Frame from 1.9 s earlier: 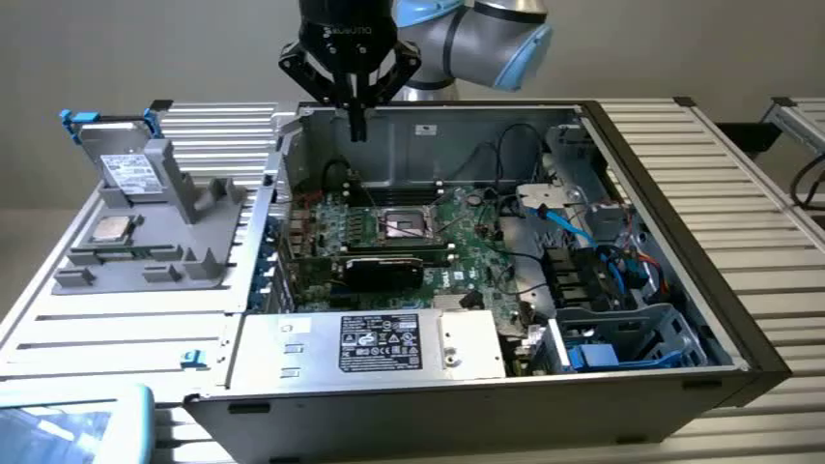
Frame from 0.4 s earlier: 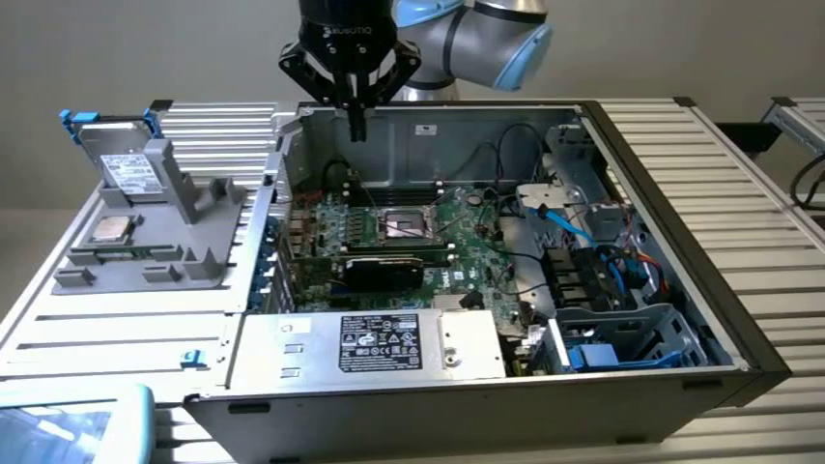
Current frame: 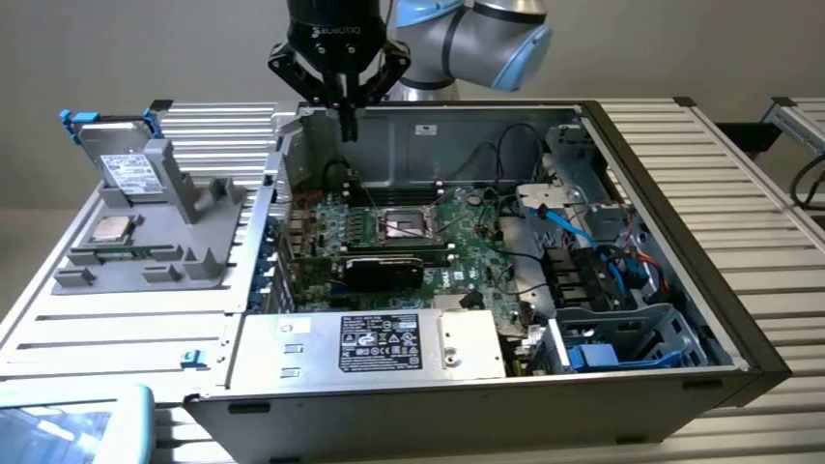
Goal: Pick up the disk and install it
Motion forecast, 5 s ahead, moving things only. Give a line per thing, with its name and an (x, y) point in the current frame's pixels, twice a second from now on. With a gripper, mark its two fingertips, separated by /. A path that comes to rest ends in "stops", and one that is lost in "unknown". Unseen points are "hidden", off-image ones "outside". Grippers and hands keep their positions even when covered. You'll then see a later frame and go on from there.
gripper: (353, 137)/(352, 137) (332, 136)/(331, 136) (310, 135)/(310, 135) (288, 134)/(288, 134) (268, 135)/(267, 135) (247, 136)/(246, 136) (229, 135)/(228, 135) (219, 131)/(219, 131) (209, 126)/(208, 126) (193, 122)/(192, 122) (174, 119)/(174, 119)

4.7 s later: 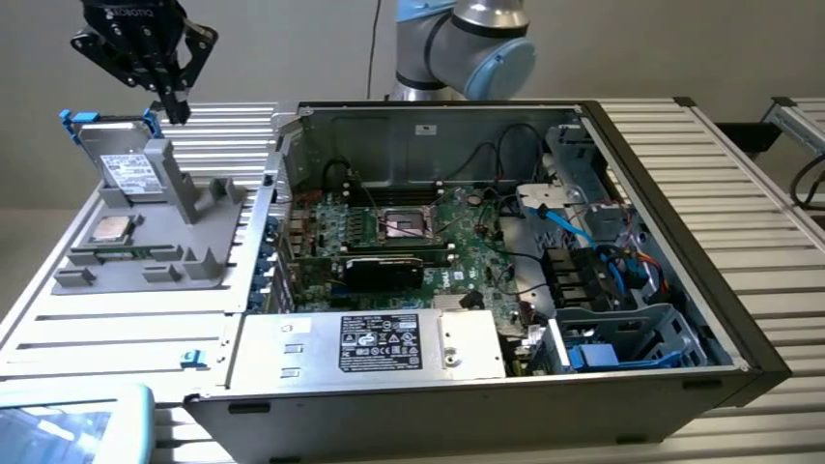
gripper: (186, 121)/(185, 121) (167, 118)/(166, 118) (149, 115)/(149, 115) (135, 110)/(134, 110) (129, 103)/(128, 103) (118, 98)/(117, 98) (108, 95)/(107, 95) (102, 91)/(101, 91) (95, 87)/(95, 87) (87, 85)/(87, 85) (83, 82)/(82, 82)

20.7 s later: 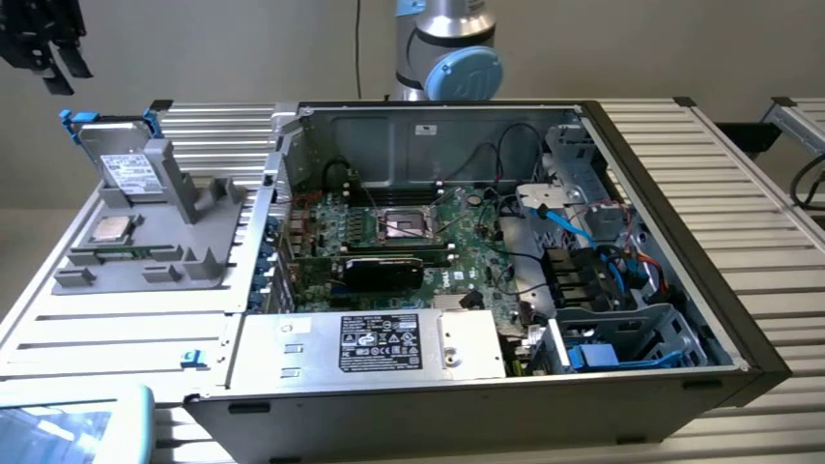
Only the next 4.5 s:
gripper: (84, 81)/(67, 96) (87, 87)/(71, 103) (91, 93)/(74, 109) (94, 96)/(75, 115) (95, 101)/(76, 119) (97, 105)/(78, 123) (97, 105)/(78, 123) (101, 107)/(82, 125) (104, 111)/(86, 130) (107, 117)/(90, 136)

